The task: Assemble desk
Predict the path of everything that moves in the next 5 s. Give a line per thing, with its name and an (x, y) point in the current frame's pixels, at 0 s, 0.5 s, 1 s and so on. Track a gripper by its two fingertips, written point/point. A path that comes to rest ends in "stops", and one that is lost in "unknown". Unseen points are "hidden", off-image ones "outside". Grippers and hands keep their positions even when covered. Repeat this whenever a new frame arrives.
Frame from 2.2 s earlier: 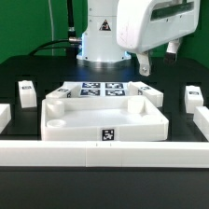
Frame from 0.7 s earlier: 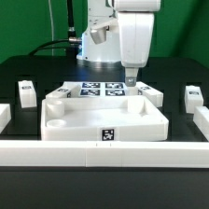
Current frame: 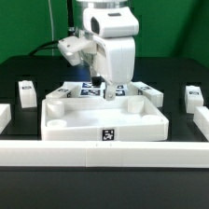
white square tabletop: (104, 118) (104, 118) (106, 118) (108, 118) (120, 121) (138, 126) (148, 128) stops
gripper: (107, 100)/(96, 88) (103, 113)/(93, 100) (98, 107)/(97, 105) (98, 107)/(97, 106) (108, 109)/(107, 108) (135, 113)/(135, 112) (143, 116)/(143, 115) (143, 119)/(142, 113) (152, 105)/(153, 92) (179, 100)/(182, 89) (174, 100)/(185, 89)

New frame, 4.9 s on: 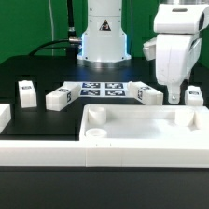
white tagged table leg: (194, 99) (194, 99) (194, 99) (194, 99) (194, 99) (194, 99) (194, 99) hidden hidden hidden (189, 83)
gripper: (176, 100)/(183, 90) (179, 95)/(205, 88) (181, 94)/outside (181, 94)/outside (177, 95)/outside (178, 92)/outside (176, 94)/(207, 95) (177, 100)/(207, 101) (187, 104)/(207, 104) (191, 104)/(205, 104) (184, 79)/(199, 78)

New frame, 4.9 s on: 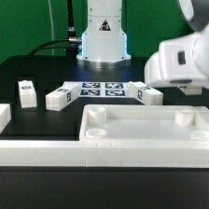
white tagged table leg: (189, 84) (188, 79) (191, 79) (194, 78) (201, 69) (204, 74) (206, 77) (204, 79) (202, 82) (203, 88) (205, 92)
gripper: (185, 84)/(200, 83) (184, 80)/(200, 78) (188, 68)/(205, 65) (192, 72)/outside (201, 46)/outside (205, 49)/outside (207, 46)/outside (206, 42)/outside (204, 46)/outside (207, 53)/outside outside

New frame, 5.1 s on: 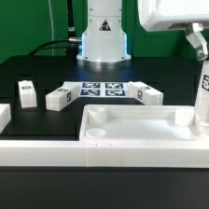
white tagged table leg: (205, 92) (204, 94) (203, 95) (202, 98) (202, 102) (203, 103) stops
gripper: outside outside (205, 63)/outside (206, 66)/outside (205, 73)/outside (205, 74)/outside (194, 74)/outside (197, 51)/outside (196, 62)/outside (198, 66)/outside (199, 66)/outside

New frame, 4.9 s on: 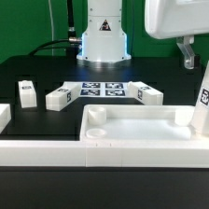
gripper: (197, 67)/outside (206, 68)/outside (195, 76)/outside (202, 77)/outside (204, 77)/outside (199, 76)/outside (202, 75)/outside (195, 74)/outside (195, 75)/outside (195, 77)/outside (201, 80)/outside

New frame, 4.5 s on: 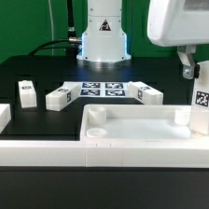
gripper: (195, 77)/outside (201, 80)/outside (207, 78)/outside (203, 78)/outside (199, 78)/outside (196, 77)/outside (197, 76)/outside (205, 76)/outside (195, 73)/outside (188, 76)/outside (189, 81)/outside

